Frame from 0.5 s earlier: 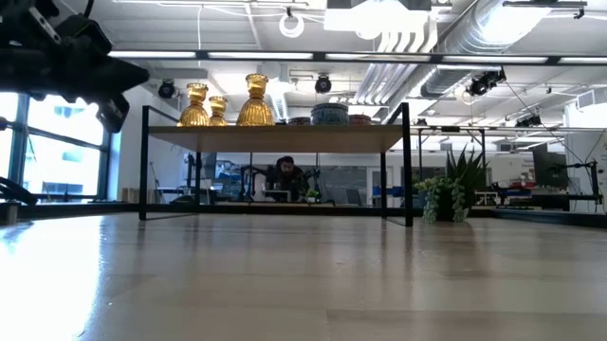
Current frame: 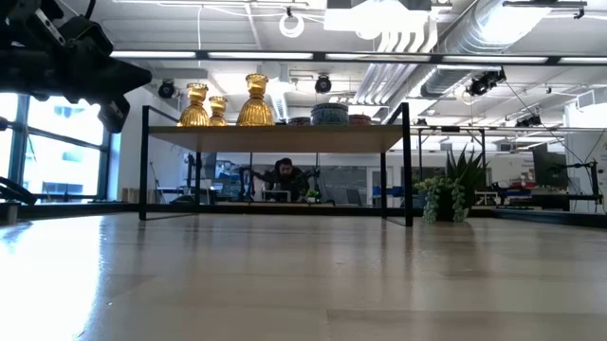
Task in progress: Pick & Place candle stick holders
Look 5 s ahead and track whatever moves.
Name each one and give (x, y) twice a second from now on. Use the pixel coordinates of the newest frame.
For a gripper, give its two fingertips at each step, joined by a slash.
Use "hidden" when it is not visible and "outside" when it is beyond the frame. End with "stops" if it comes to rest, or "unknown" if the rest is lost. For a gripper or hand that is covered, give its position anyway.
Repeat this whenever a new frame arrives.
robot's right gripper: outside outside outside outside outside outside outside (356, 8)/(356, 8) (411, 40)/(411, 40) (443, 66)/(443, 66) (469, 75)/(469, 76)

